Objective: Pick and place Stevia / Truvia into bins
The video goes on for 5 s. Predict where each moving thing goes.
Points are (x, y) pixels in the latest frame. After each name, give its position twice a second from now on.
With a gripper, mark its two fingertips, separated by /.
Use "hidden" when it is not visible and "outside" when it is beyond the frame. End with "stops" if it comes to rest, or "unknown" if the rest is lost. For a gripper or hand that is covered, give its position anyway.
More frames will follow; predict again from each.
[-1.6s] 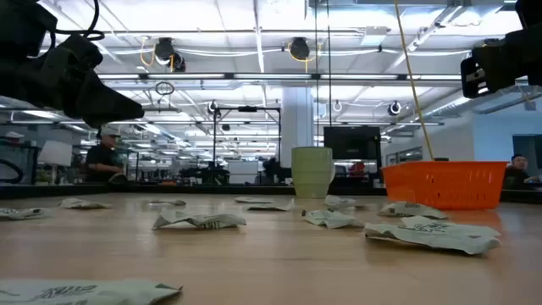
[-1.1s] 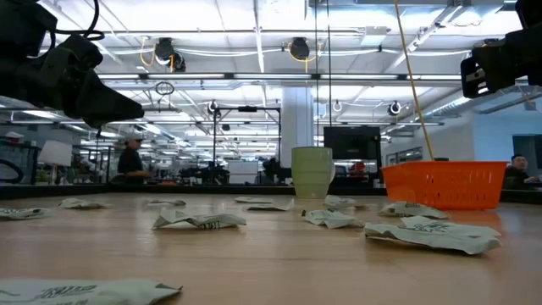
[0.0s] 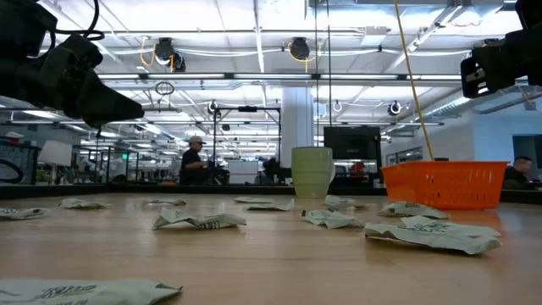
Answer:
robot's left gripper: (143, 115)/(140, 110) (143, 116)/(140, 110) (143, 115)/(140, 110) (146, 109)/(144, 104) (146, 72)/(149, 66) (144, 61)/(147, 55) (131, 29)/(134, 22) (184, 42)/(185, 37) (216, 61)/(218, 58) (219, 53)/(222, 50) (219, 53)/(222, 50)
robot's right gripper: (507, 60)/(478, 72) (507, 60)/(478, 72) (507, 60)/(478, 72) (507, 60)/(478, 72) (503, 31)/(475, 48) (432, 59)/(430, 66) outside (410, 62)/(400, 76) outside outside outside

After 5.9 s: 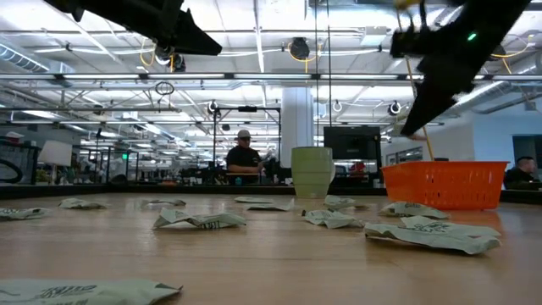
robot's left gripper: (219, 52)/(222, 50) (219, 52)/(222, 50) (216, 60)/(219, 58) (202, 87)/(204, 85) (201, 88)/(203, 85) (201, 88)/(203, 85) (201, 88)/(203, 85) (201, 88)/(203, 85) (205, 82)/(207, 79) (206, 81)/(207, 79) (190, 120)/(190, 118)
robot's right gripper: (407, 131)/(407, 131) (421, 176)/(422, 176) (411, 176)/(416, 175) (363, 138)/(366, 141) (337, 160)/(335, 163) (351, 209)/(346, 206) (337, 177)/(337, 177) (410, 134)/(411, 134) (414, 179)/(414, 178) (389, 157)/(391, 156) (335, 101)/(338, 105)

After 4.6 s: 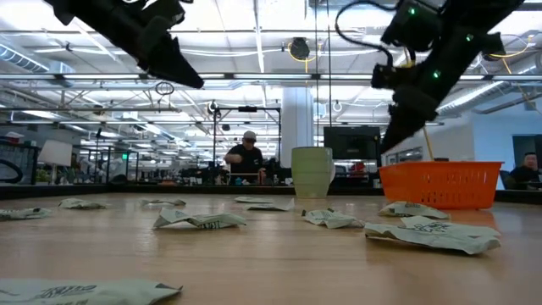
pale green sweetener packet: (83, 204) (83, 204) (83, 204) (114, 184) (144, 164) (175, 146) (206, 135) (236, 126) (264, 120) (292, 115) (343, 125)
robot's left gripper: (202, 87)/(203, 85) (191, 135)/(192, 133) (86, 190)/(72, 187) (78, 203)/(64, 203) (77, 210)/(72, 210) (180, 130)/(180, 130) (200, 132)/(200, 132) (218, 128)/(218, 128) (229, 117)/(230, 117) (222, 122)/(223, 124) (217, 129)/(218, 131)
robot's right gripper: (381, 145)/(383, 146) (328, 89)/(330, 95) (329, 86)/(331, 92) (325, 54)/(327, 59) (325, 56)/(327, 60) (289, 97)/(293, 104) (250, 106)/(256, 113) (241, 107)/(247, 115) (244, 110)/(245, 112) (260, 132)/(260, 132) (368, 108)/(368, 108)

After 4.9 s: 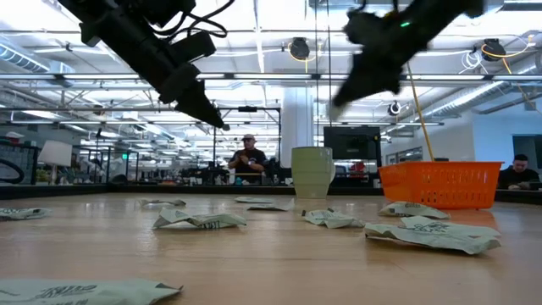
pale green sweetener packet: (335, 110) (374, 182) (359, 202) (359, 202) (359, 202) (359, 202) (359, 202) (363, 202) (362, 200) (360, 110) hidden
robot's left gripper: (220, 124)/(223, 126) (189, 151)/(184, 153) (175, 149)/(165, 149) (141, 153)/(129, 148) (161, 138)/(147, 135) (187, 134)/(177, 134) (194, 135)/(186, 136) stops
robot's right gripper: (343, 102)/(343, 102) (396, 155)/(398, 156) (360, 133)/(361, 135) (346, 121)/(347, 121) (341, 120)/(341, 122) (342, 146)/(341, 145) (364, 192)/(362, 189) (370, 199)/(369, 198) (376, 203)/(376, 203) (368, 109)/(368, 109) (454, 150)/(454, 150)

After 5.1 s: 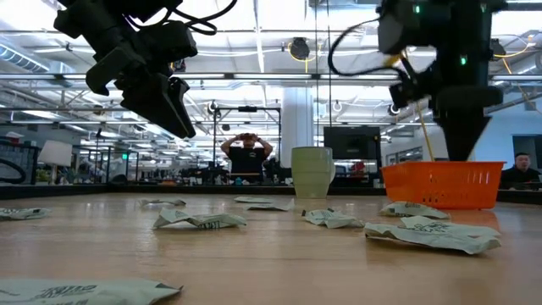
pale green sweetener packet: (412, 210) (412, 210) (412, 210) (412, 210) (412, 210) (410, 211) (410, 210) (411, 209) (412, 209) (378, 141) (417, 113)
robot's right gripper: (458, 166)/(458, 166) (462, 188)/(462, 187) (445, 163)/(444, 161) (395, 119)/(395, 123) (412, 172)/(408, 174) (413, 199)/(409, 198) (414, 197)/(409, 196) (405, 194)/(401, 192) (415, 224)/(412, 222) (364, 137)/(364, 137) (406, 99)/(406, 99)

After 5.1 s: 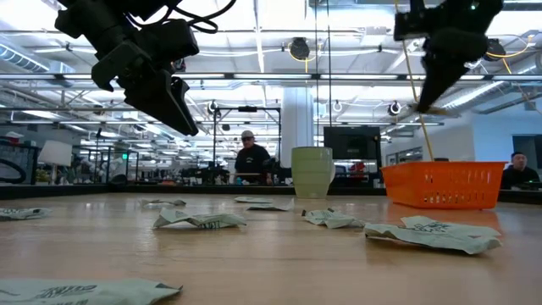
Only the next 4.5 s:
robot's right gripper: (424, 108)/(424, 108) (432, 160)/(432, 160) (439, 181)/(439, 181) (384, 121)/(384, 124) (374, 78)/(367, 88) (403, 137)/(385, 144) (409, 172)/(399, 178) (424, 209)/(413, 210) (414, 197)/(405, 203) (435, 230)/(421, 230)

